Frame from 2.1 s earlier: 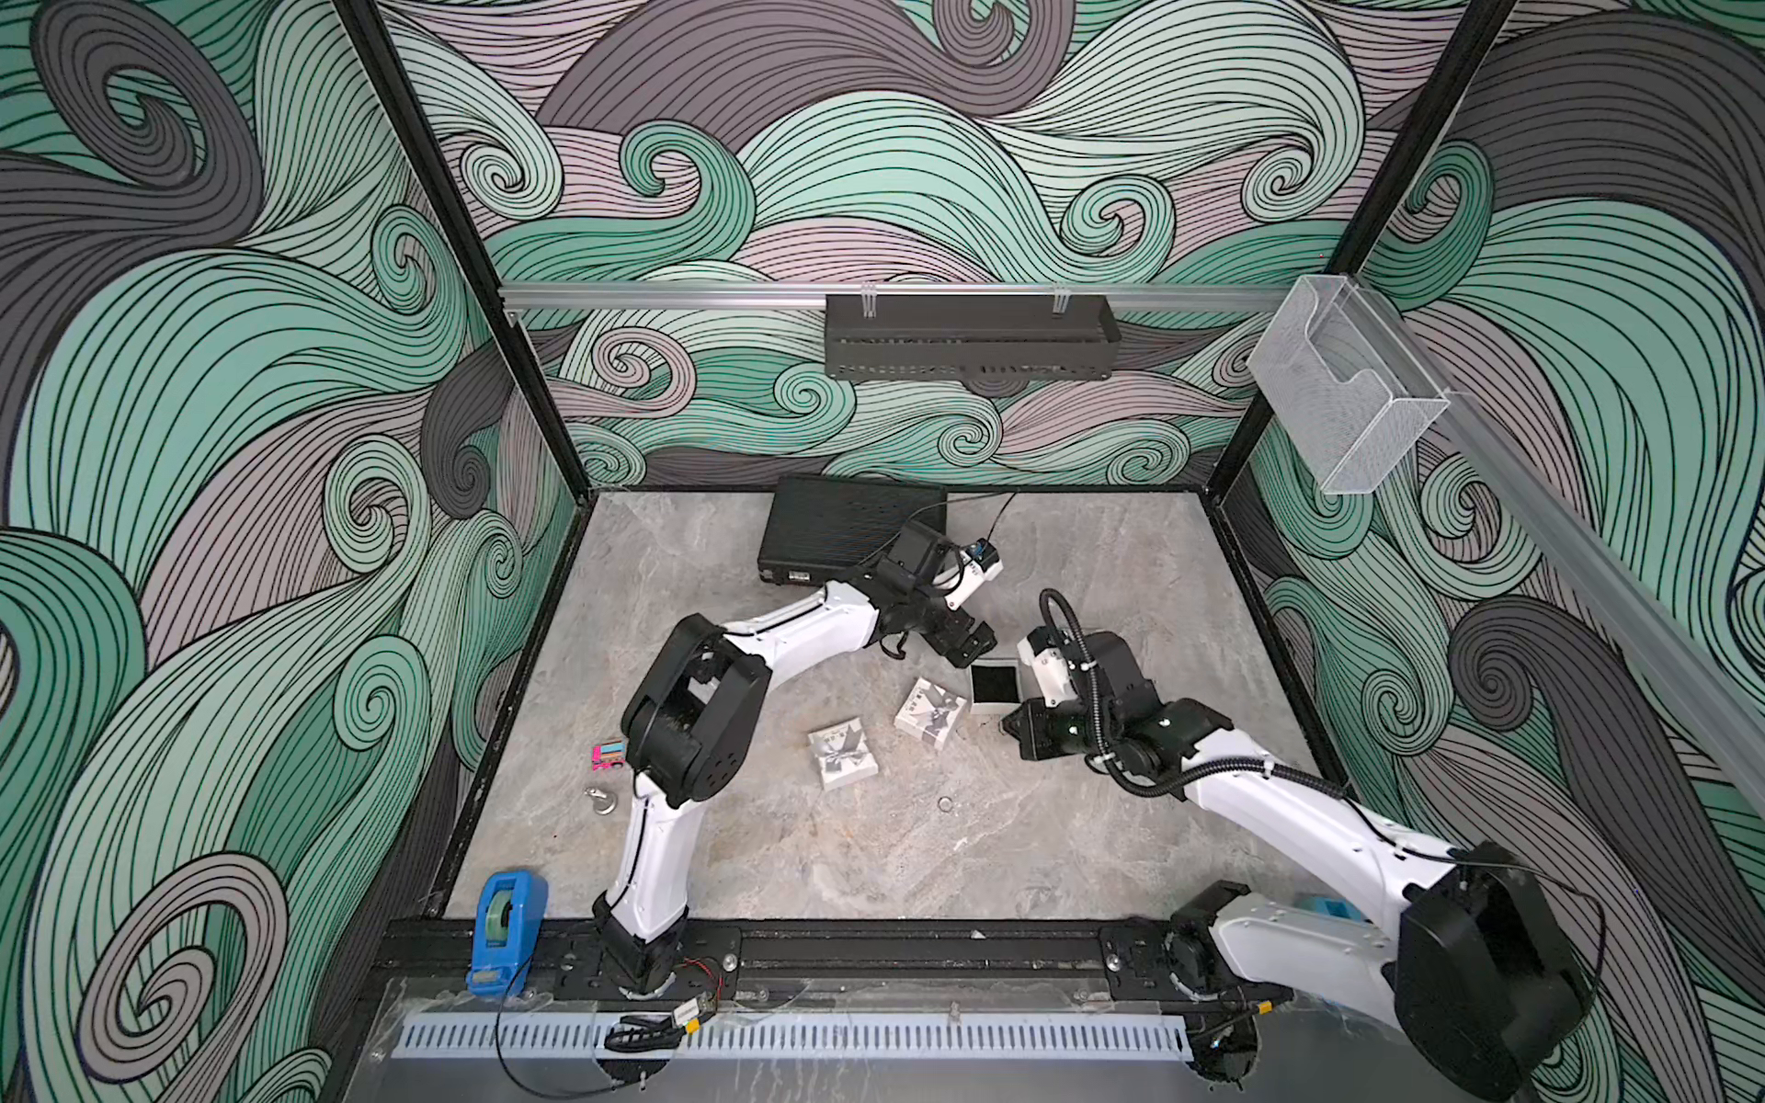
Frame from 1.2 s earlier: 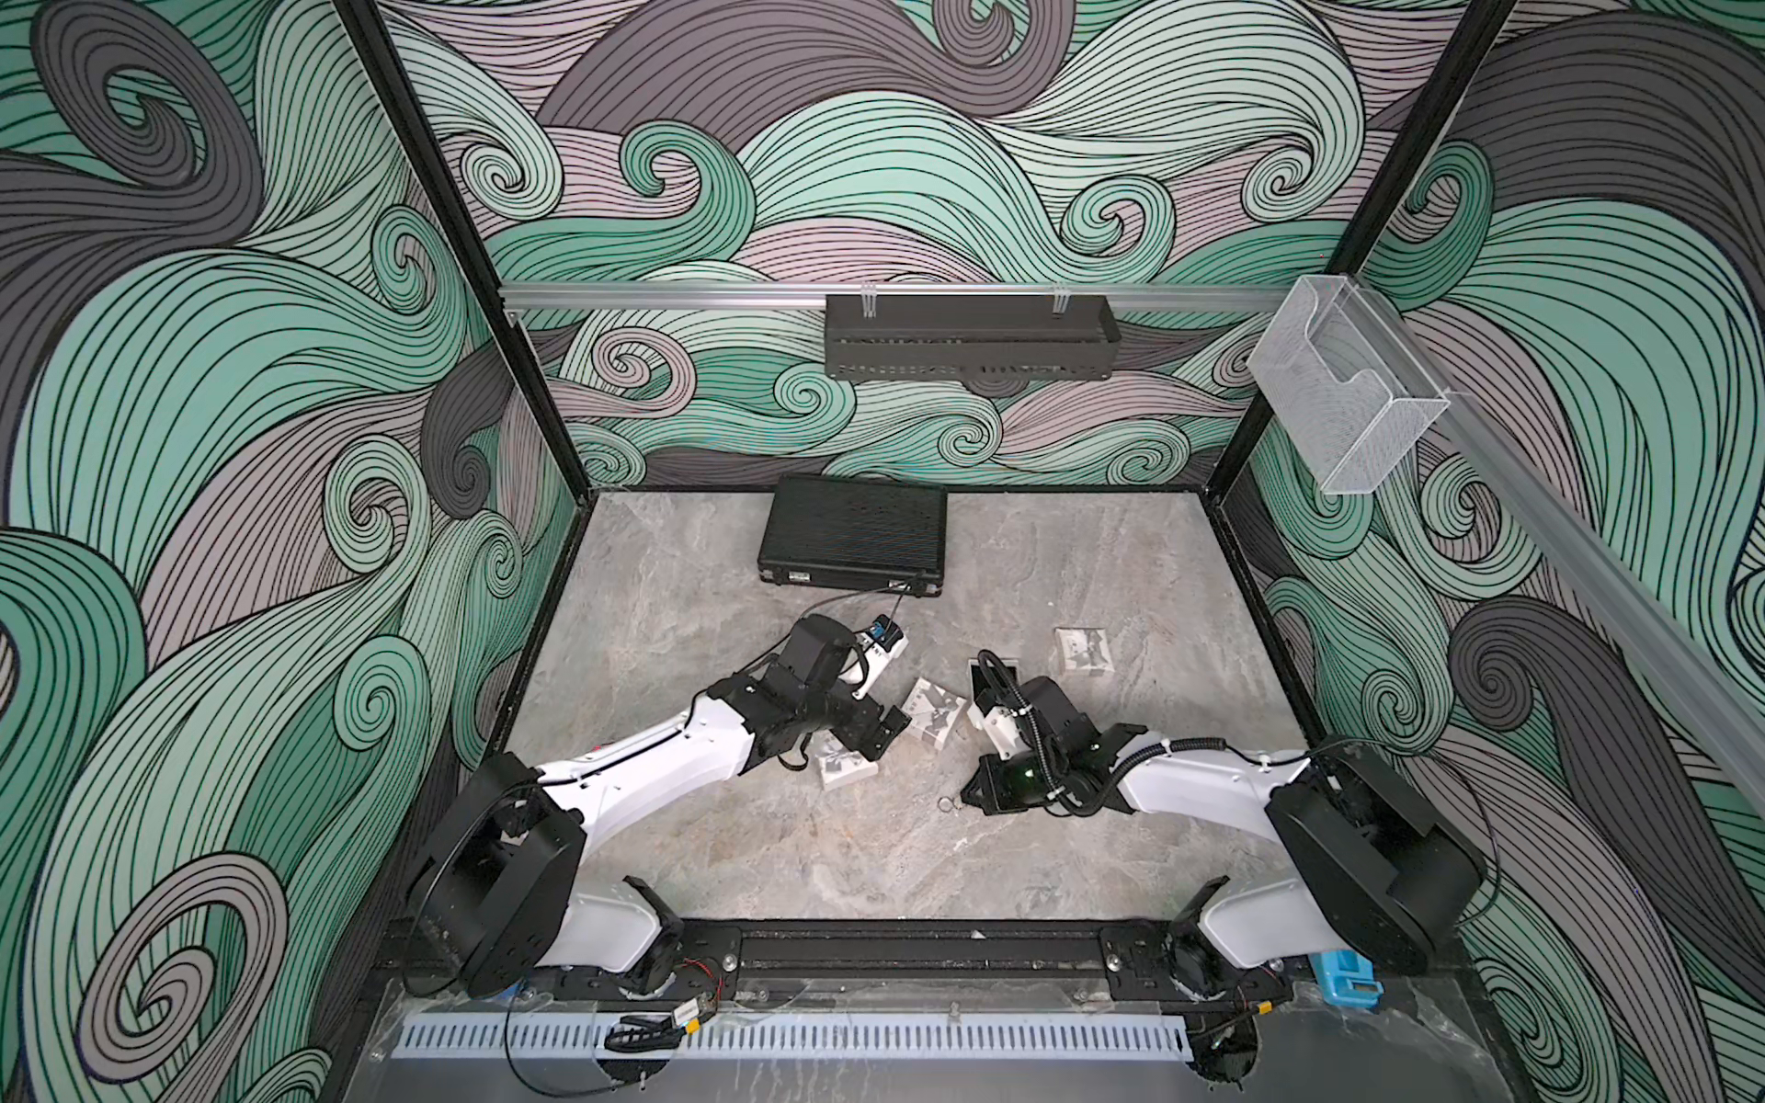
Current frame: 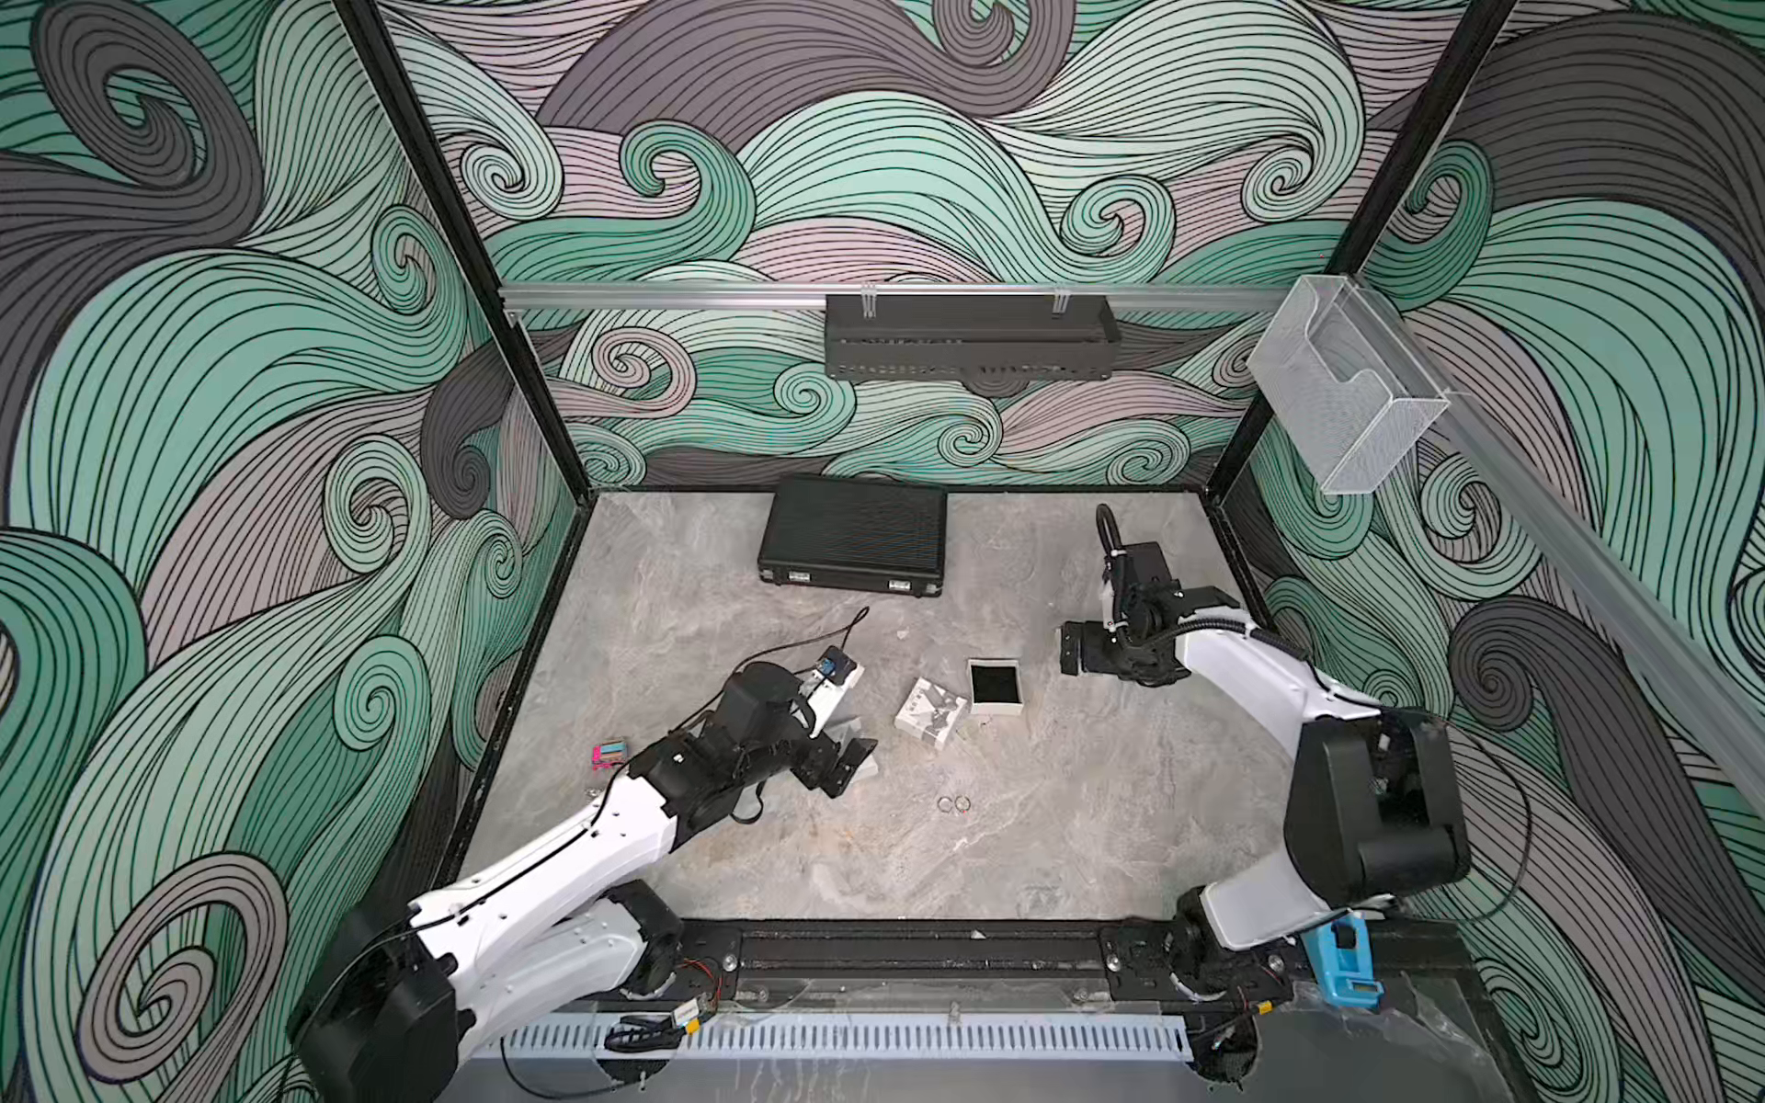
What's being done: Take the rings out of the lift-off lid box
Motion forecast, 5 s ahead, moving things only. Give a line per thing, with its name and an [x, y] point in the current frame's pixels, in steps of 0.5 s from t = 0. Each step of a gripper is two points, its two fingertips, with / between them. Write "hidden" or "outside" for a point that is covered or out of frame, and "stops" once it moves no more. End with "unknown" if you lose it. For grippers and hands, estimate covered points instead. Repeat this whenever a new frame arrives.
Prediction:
white box lid with bow: [1084, 651] [1084, 651] [1084, 651] [1084, 651] [1083, 652] [1081, 653] [1068, 653] [1033, 666] [1003, 682] stops
robot's right gripper: [1063, 661]/[1129, 668] [1059, 650]/[1122, 656] [1058, 645]/[1113, 649] [1062, 640]/[1112, 646] [1058, 644]/[1107, 650] [1057, 645]/[1103, 651] [1050, 636]/[1097, 641] [1006, 652]/[1055, 656] [978, 669]/[1025, 671] stops

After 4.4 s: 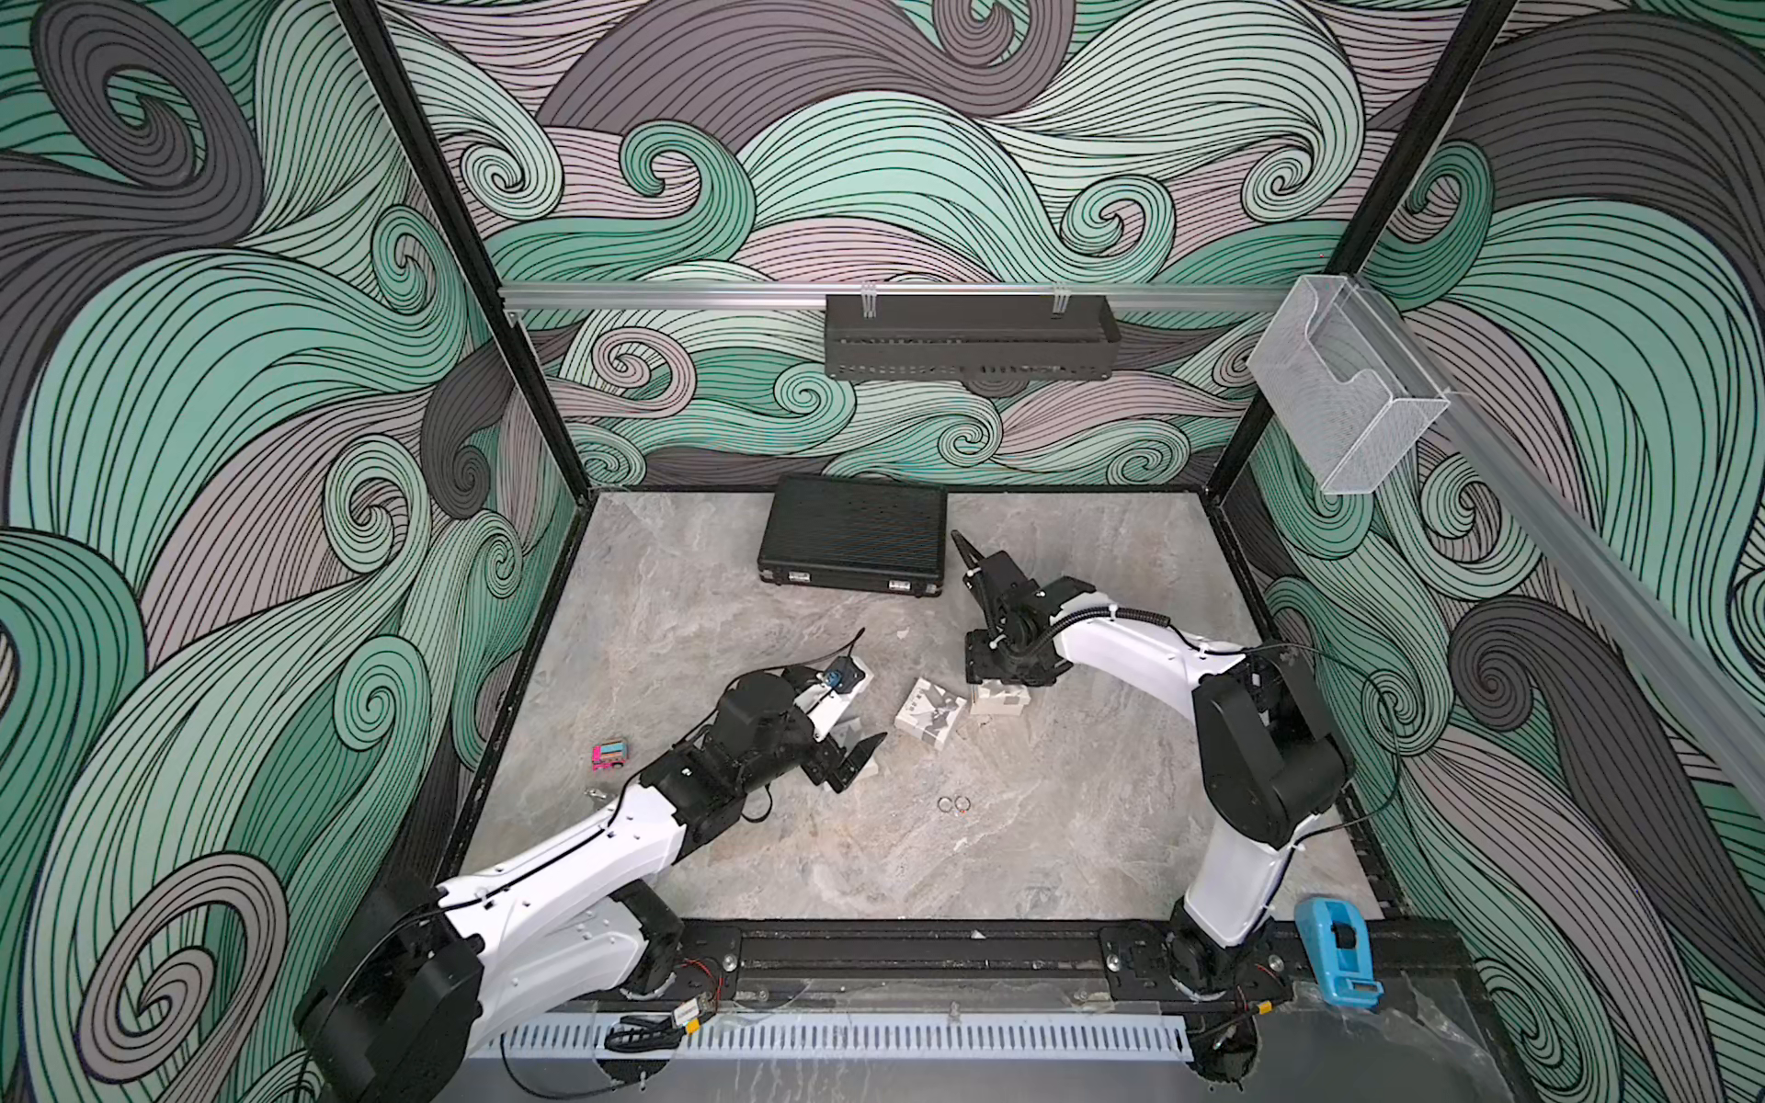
robot's left gripper: [836, 678]/[883, 735] [836, 678]/[883, 735] [836, 678]/[883, 735] [836, 678]/[883, 735] [836, 679]/[883, 736] [836, 679]/[883, 736] [880, 609]/[930, 659] [925, 622]/[967, 669] [943, 620]/[983, 664] [945, 633]/[984, 676] [946, 634]/[985, 677]
robot's right gripper: [975, 672]/[1022, 674] [972, 672]/[1019, 674] [971, 672]/[1019, 673] [971, 672]/[1020, 672] [973, 674]/[1021, 674] [969, 678]/[1029, 678] [996, 659]/[1062, 666] [1010, 686]/[1074, 695] stops

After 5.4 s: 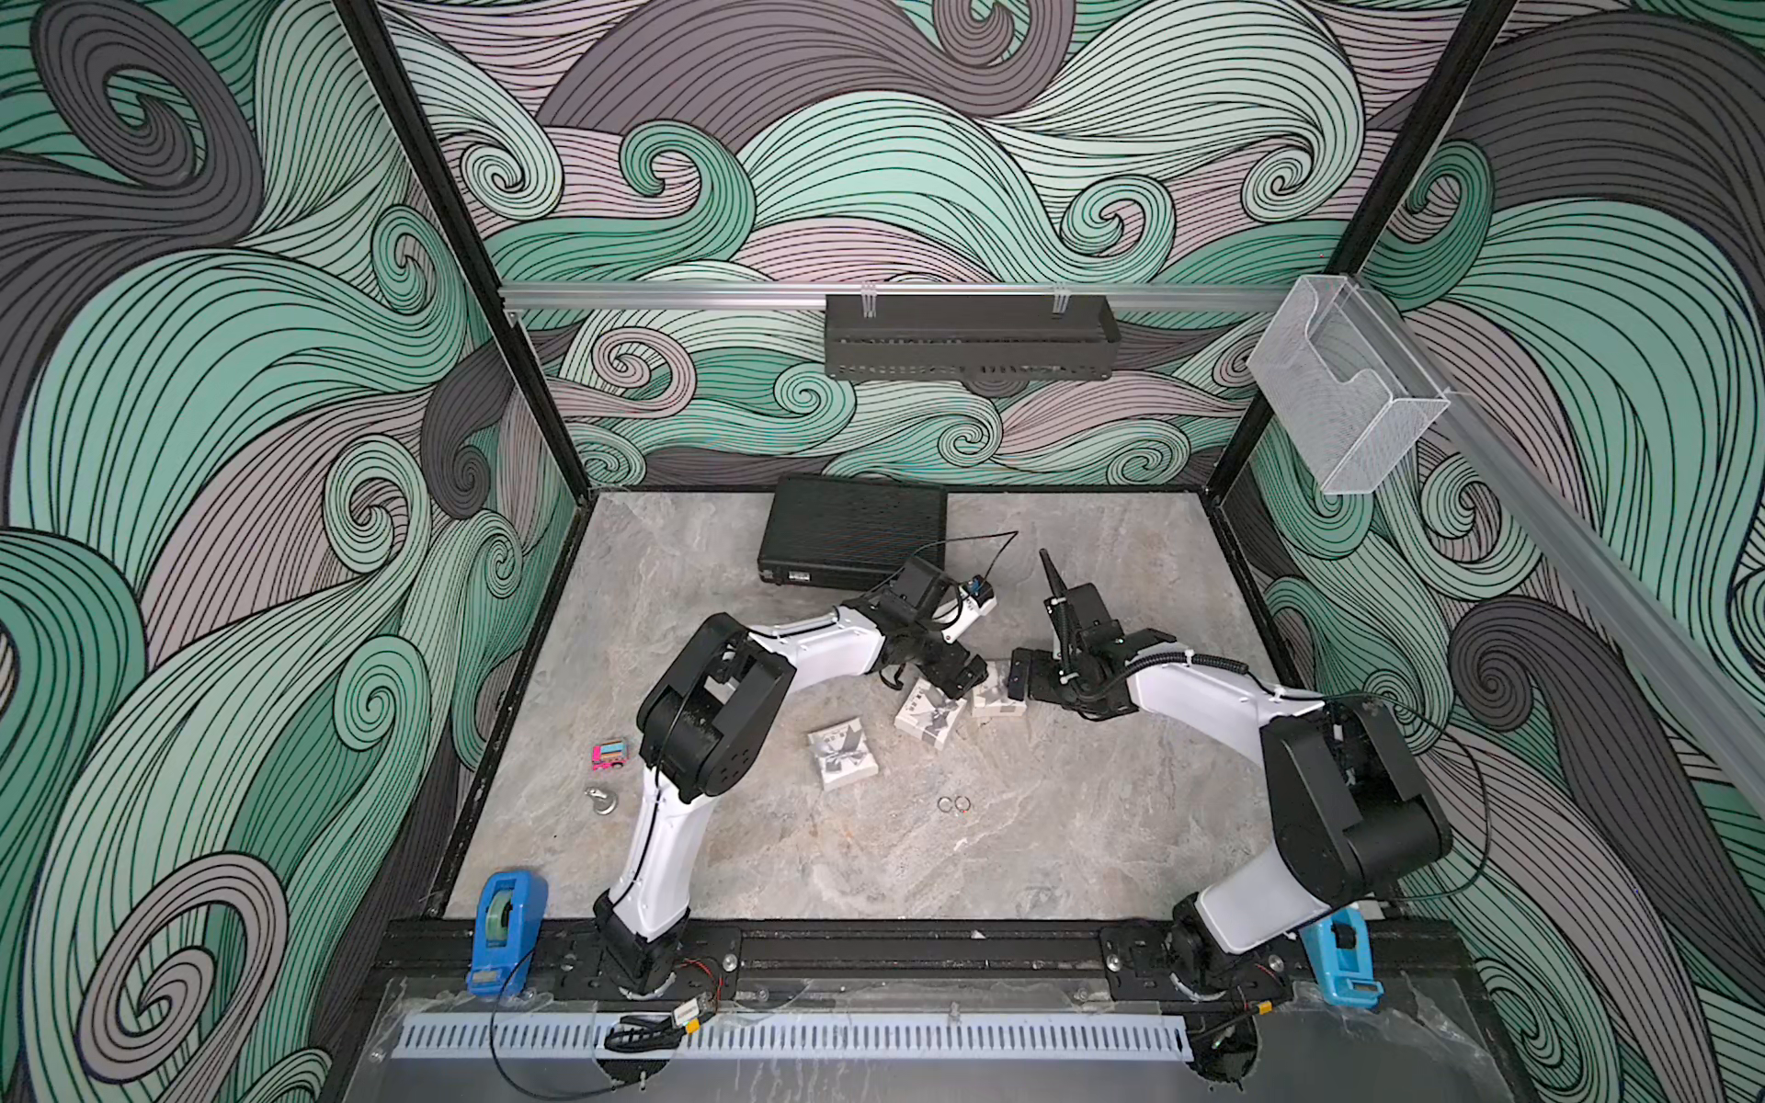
white box lid with bow: [998, 687] [998, 687] [998, 687] [999, 687] [1001, 689] [1021, 671] [1040, 640] [1034, 632] hidden hidden hidden
white box base with black insert: [998, 692] [998, 692] [998, 692] [999, 692] [1001, 694] [1021, 676] [1040, 645] [1034, 638] hidden hidden hidden
robot's left gripper: [945, 636]/[985, 678] [932, 616]/[972, 665] [862, 664]/[909, 718] [849, 673]/[898, 724] [847, 672]/[897, 722] [839, 665]/[891, 714] [836, 665]/[888, 715] [834, 667]/[886, 717] [819, 672]/[873, 723] stops
robot's right gripper: [1011, 683]/[1074, 696] [1013, 664]/[1077, 673] [969, 671]/[1032, 671] [966, 684]/[1025, 681] [974, 684]/[1023, 682] [1013, 660]/[1061, 662] [1014, 631]/[1059, 632] [1005, 630]/[1065, 631] [944, 633]/[999, 606] [904, 718]/[941, 675] [905, 728]/[940, 685]

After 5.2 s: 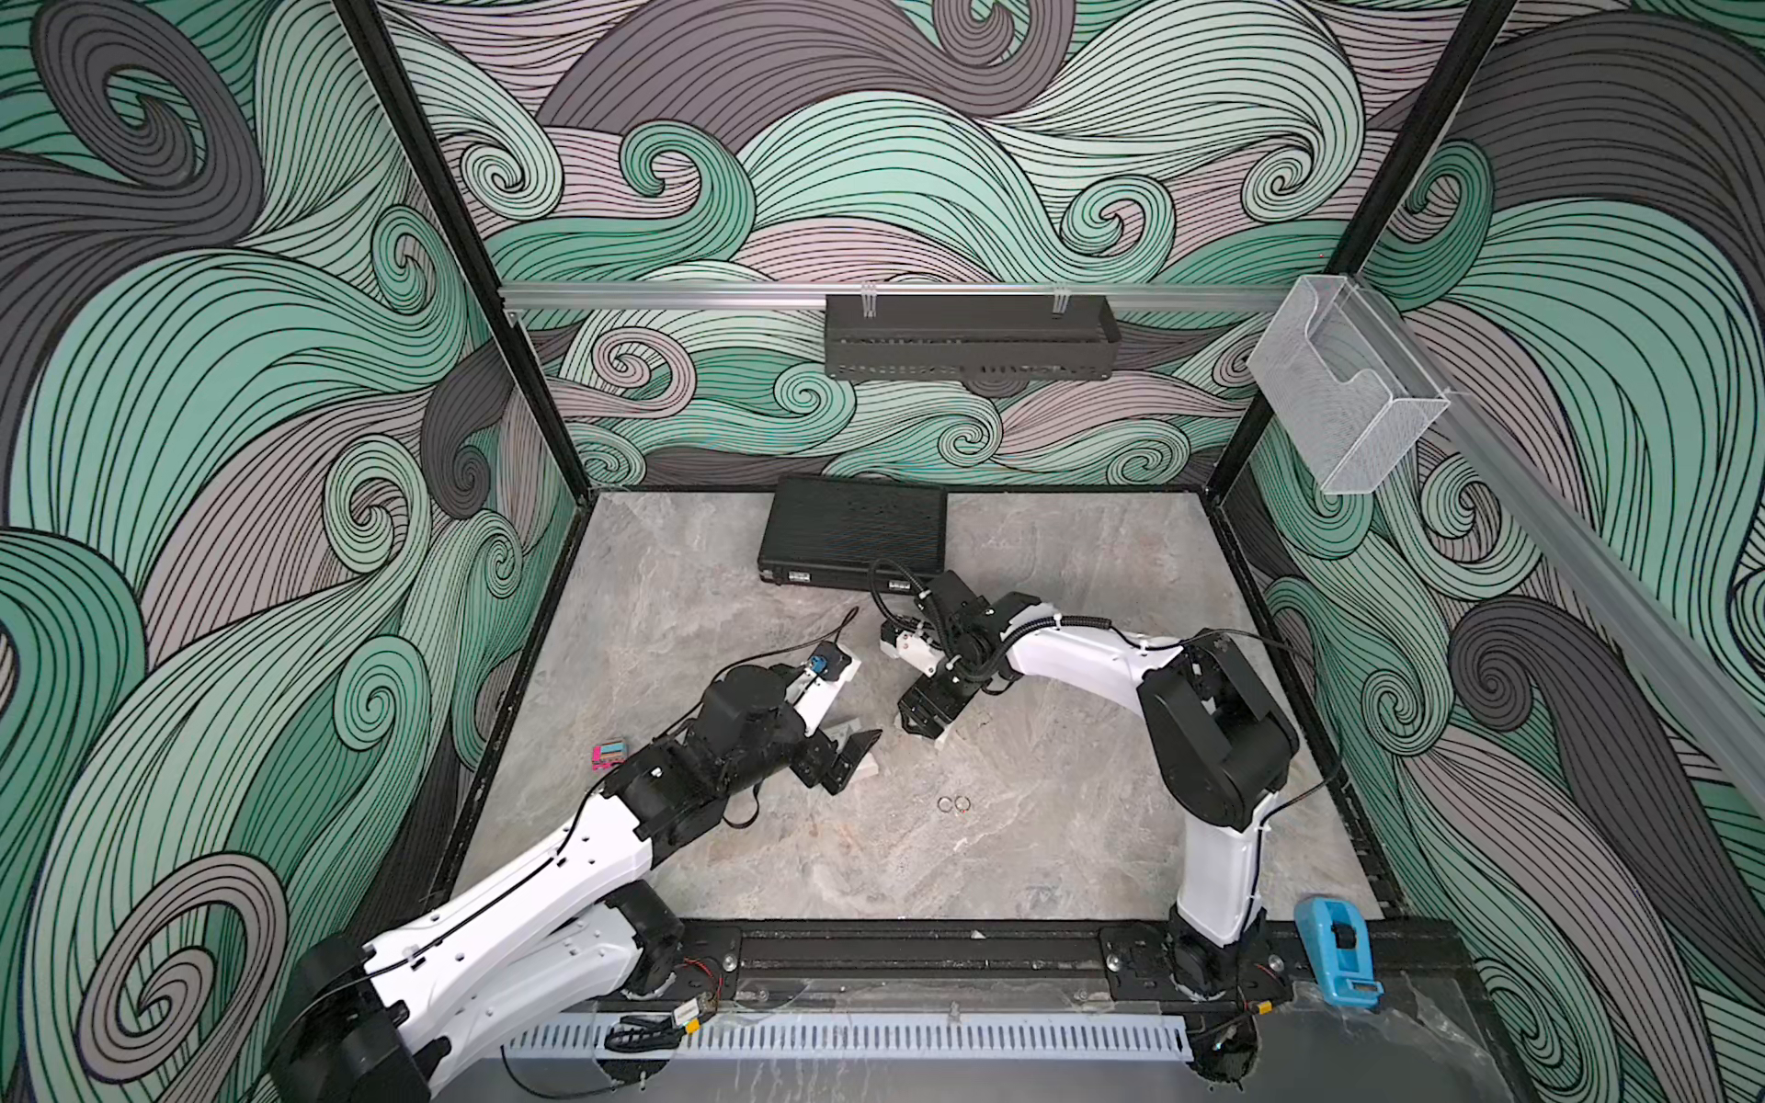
white box lid with bow: [929, 711] [929, 711] [932, 709] [965, 678] [962, 662] stops
white box base: [929, 717] [929, 717] [932, 714] [962, 687] [954, 667] stops
robot's left gripper: [825, 681]/[879, 734] [826, 682]/[879, 734] [827, 681]/[880, 733] [854, 661]/[901, 717] [892, 667]/[928, 734] [903, 665]/[937, 733] [912, 654]/[945, 718] [917, 647]/[948, 707] stops
robot's right gripper: [907, 729]/[942, 689] [908, 727]/[940, 695] [911, 721]/[940, 695] [936, 682]/[968, 675] [938, 656]/[956, 667] stops

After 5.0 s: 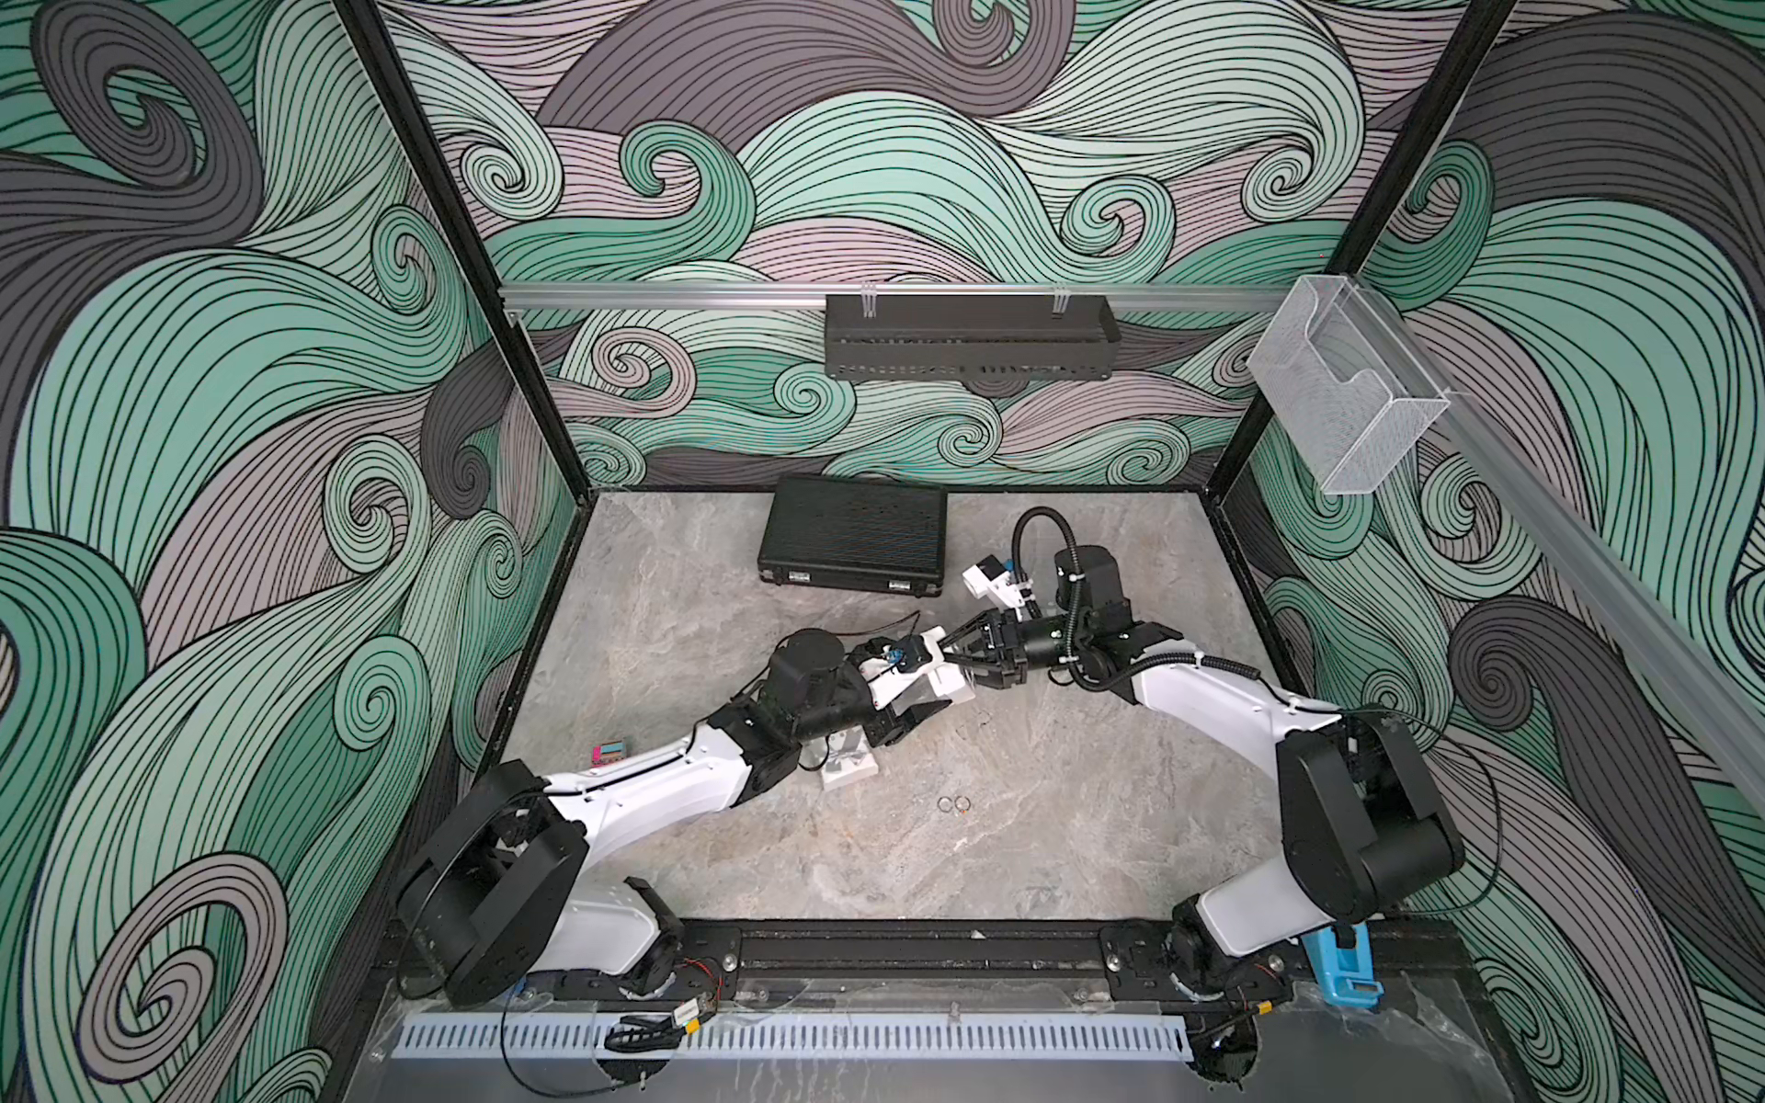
white box lid with bow: [952, 659] [954, 659] [955, 660] [957, 661] [957, 656] [957, 656] [961, 654] [968, 654] [995, 661] [1042, 681] [1051, 714]
robot's right gripper: [933, 653]/[939, 668] [939, 652]/[943, 667] [941, 654]/[946, 668] [943, 653]/[946, 668] [950, 645]/[954, 662] [951, 647]/[955, 663] [956, 642]/[959, 657] [965, 640]/[967, 655] [987, 647]/[996, 662] [1021, 677]/[1056, 688] [1025, 707]/[1066, 713]

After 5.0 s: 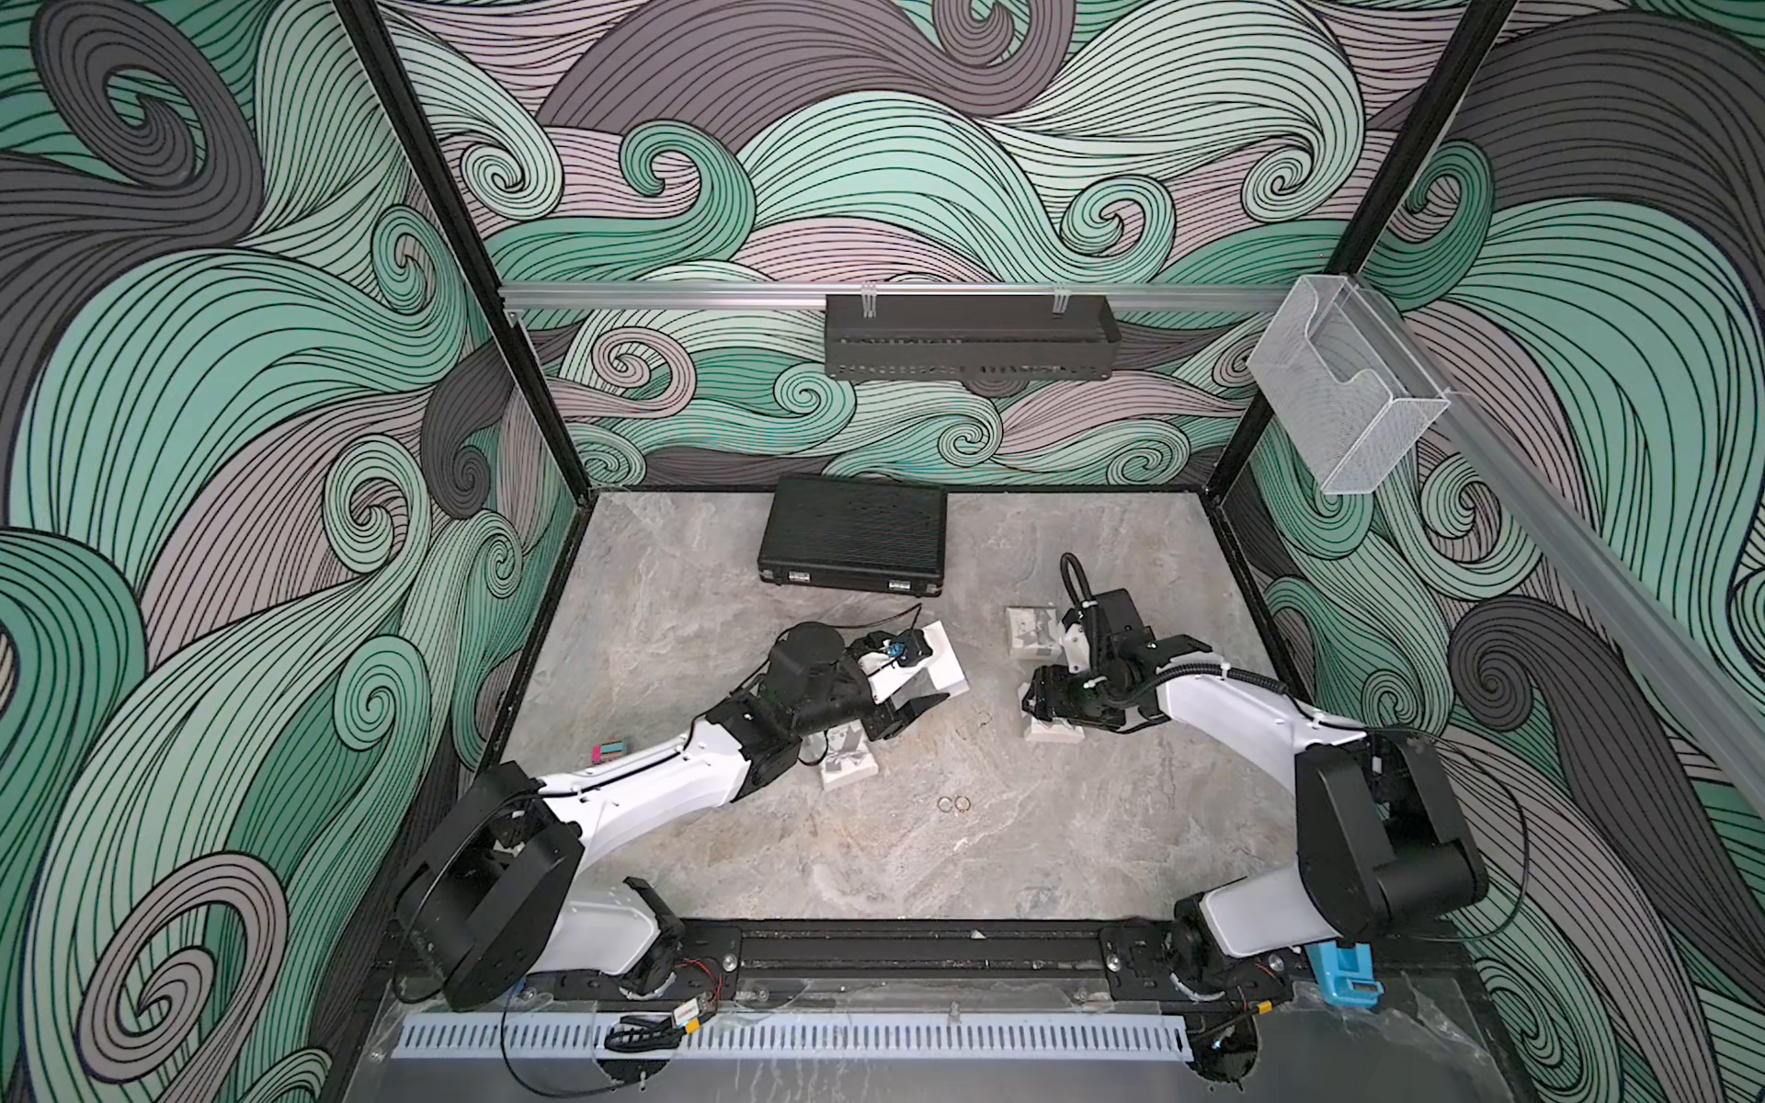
white box base: [938, 659] [938, 659] [938, 659] [938, 659] [942, 656] [945, 654] [958, 667] [973, 685] [974, 699] stops
robot's left gripper: [921, 647]/[943, 692] [921, 647]/[944, 693] [921, 647]/[944, 693] [922, 647]/[944, 692] [925, 643]/[948, 688] [928, 639]/[950, 685] [921, 632]/[952, 695] [876, 656]/[914, 720] [864, 673]/[903, 733] [849, 672]/[892, 731] [834, 684]/[878, 743]
robot's right gripper: [1025, 707]/[1066, 713] [1019, 717]/[1064, 720] [1012, 692]/[1073, 695] [992, 613]/[1020, 612] [952, 636]/[965, 636] [936, 644]/[942, 644] [945, 649]/[946, 650] [963, 680]/[965, 680] [947, 692]/[949, 692] [934, 705]/[936, 704] [922, 718]/[923, 717]

